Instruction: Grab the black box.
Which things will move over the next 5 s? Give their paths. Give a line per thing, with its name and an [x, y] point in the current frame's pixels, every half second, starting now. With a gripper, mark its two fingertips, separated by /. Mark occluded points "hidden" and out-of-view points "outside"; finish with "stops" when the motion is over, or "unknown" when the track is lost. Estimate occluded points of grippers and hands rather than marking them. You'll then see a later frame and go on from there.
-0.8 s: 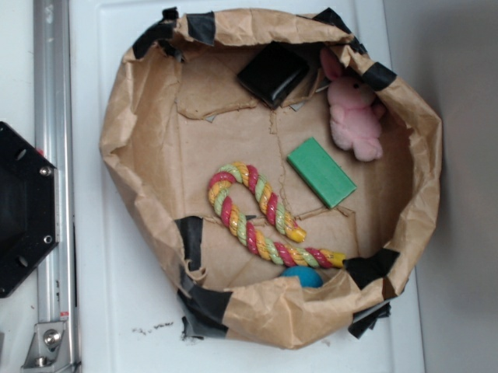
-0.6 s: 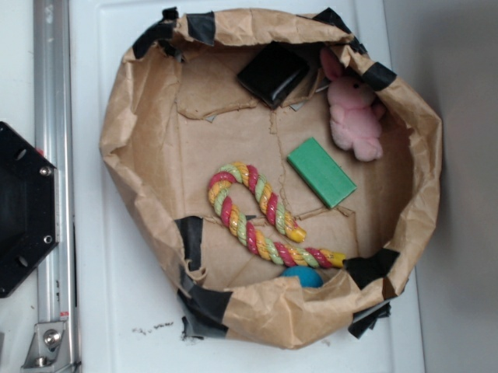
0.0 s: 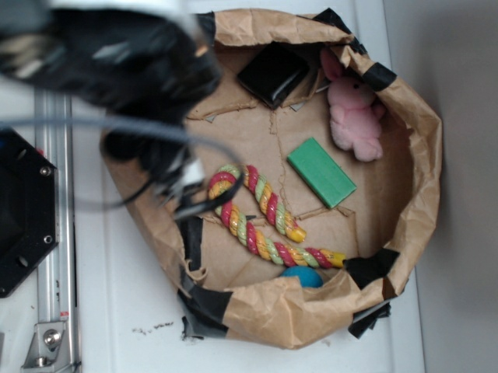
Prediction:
black box: [273, 75] [273, 75] [273, 75] [273, 75] [273, 75] hidden hidden [279, 66] [274, 63] stops
black robot gripper: [148, 124]/[196, 87] [226, 101]/[269, 57] [220, 129]/[263, 84] [230, 104]/[274, 59] [240, 98]/[285, 52] [256, 94]/[301, 48] [264, 93]/[306, 50] [262, 84]/[293, 51] [243, 75]/[266, 50] [223, 84]/[257, 53] [222, 90]/[269, 48]

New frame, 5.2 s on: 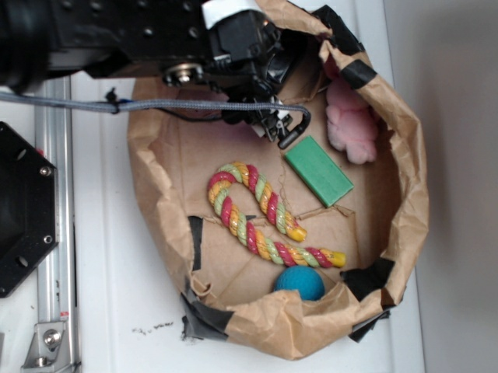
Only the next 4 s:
black box: [272, 61] hidden hidden hidden hidden hidden [247, 77] [251, 93] [256, 110]
black robot gripper: [232, 84]/[279, 40] [247, 76]/[292, 33] [262, 68]/[306, 26] [279, 68]/[320, 28] [285, 70]/[321, 33] [256, 82]/[293, 47] [227, 93]/[264, 60] [225, 99]/[274, 81] [223, 106]/[283, 103]

